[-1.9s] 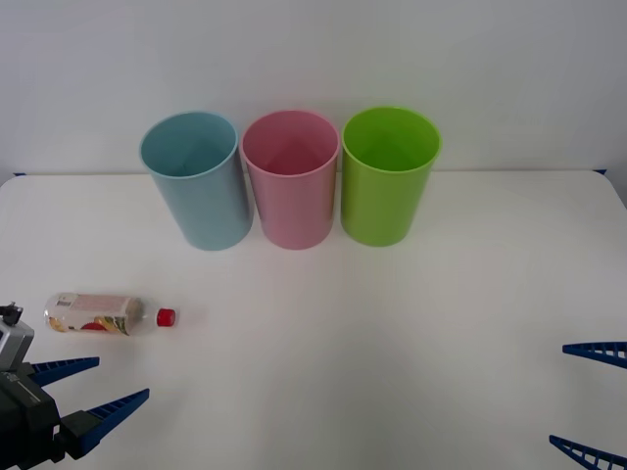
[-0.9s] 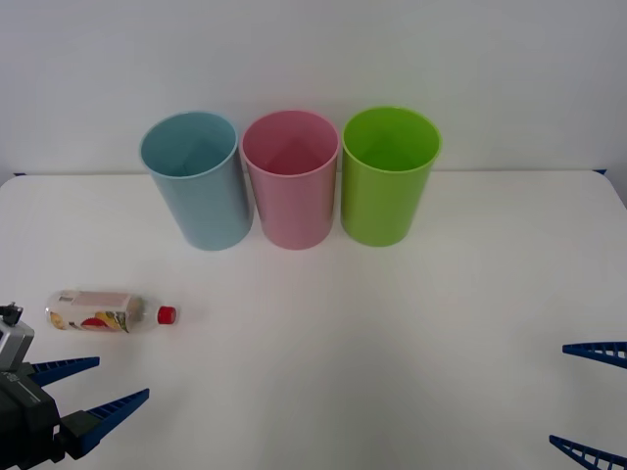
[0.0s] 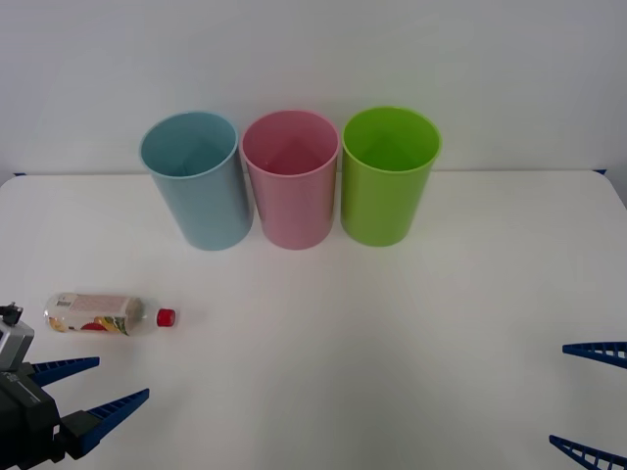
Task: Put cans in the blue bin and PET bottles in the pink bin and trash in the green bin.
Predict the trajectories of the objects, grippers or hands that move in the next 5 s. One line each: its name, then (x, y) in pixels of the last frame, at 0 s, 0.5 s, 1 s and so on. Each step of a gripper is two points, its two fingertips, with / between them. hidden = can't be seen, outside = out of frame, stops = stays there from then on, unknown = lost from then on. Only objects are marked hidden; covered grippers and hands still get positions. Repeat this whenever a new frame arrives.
robot's left gripper: (144, 395)/(98, 364) (146, 382)/(103, 344) (110, 345)/(77, 287) (68, 323)/(41, 267) (64, 308)/(44, 251) (64, 324)/(54, 267) (71, 324)/(65, 268) (82, 333)/(76, 279) (94, 330)/(89, 281) (98, 330)/(95, 280) (104, 337)/(103, 288)

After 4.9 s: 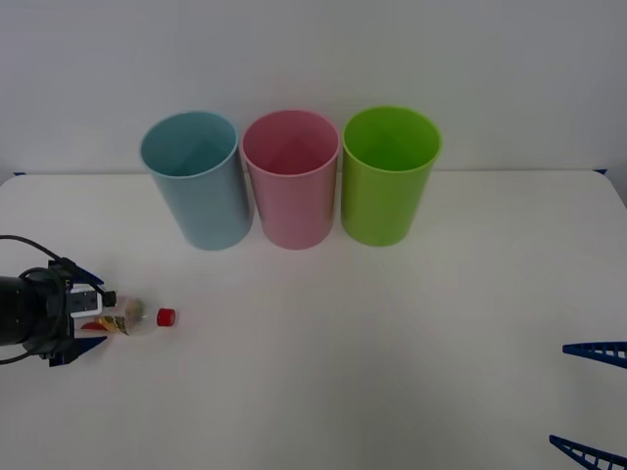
clear PET bottle with red cap: (108, 314) (108, 314) (113, 309) (124, 308) (142, 309) (163, 310) (166, 300) (179, 263) (175, 196) (172, 132) (197, 87)
robot's left gripper: (102, 335)/(100, 286) (112, 342)/(112, 293) (124, 326)/(124, 297) (127, 313)/(126, 300) (152, 316)/(148, 304) (183, 310)/(176, 299) (183, 299)/(177, 289) (197, 264)/(190, 256) (193, 190)/(184, 182) (184, 127)/(174, 122) (209, 78)/(199, 75)

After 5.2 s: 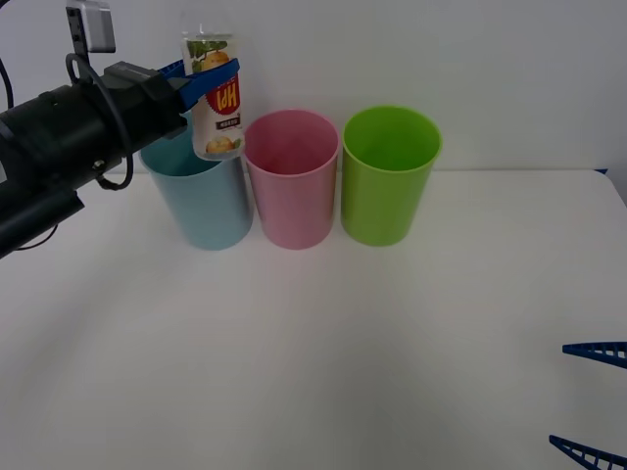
clear PET bottle with red cap: (212, 71) (244, 58) (264, 59) (278, 71) (294, 179) (291, 196) (294, 195) (298, 195) stops
robot's left gripper: (226, 62)/(215, 60) (258, 37)/(246, 35) (283, 44)/(271, 42) (296, 47)/(270, 42) (310, 47)/(259, 38) (295, 60)/(248, 46) (246, 116)/(207, 87) (208, 228)/(173, 184) (198, 305)/(165, 254) (183, 346)/(147, 293) (178, 365)/(138, 313)

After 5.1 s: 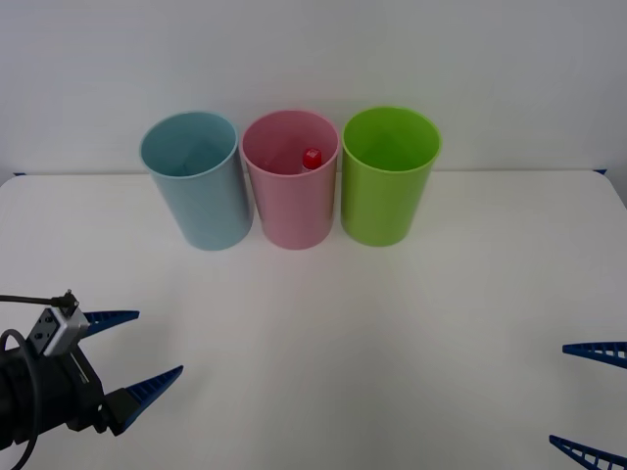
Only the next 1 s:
robot's left gripper: (178, 369)/(138, 318) (171, 385)/(133, 332) (170, 390)/(132, 336)

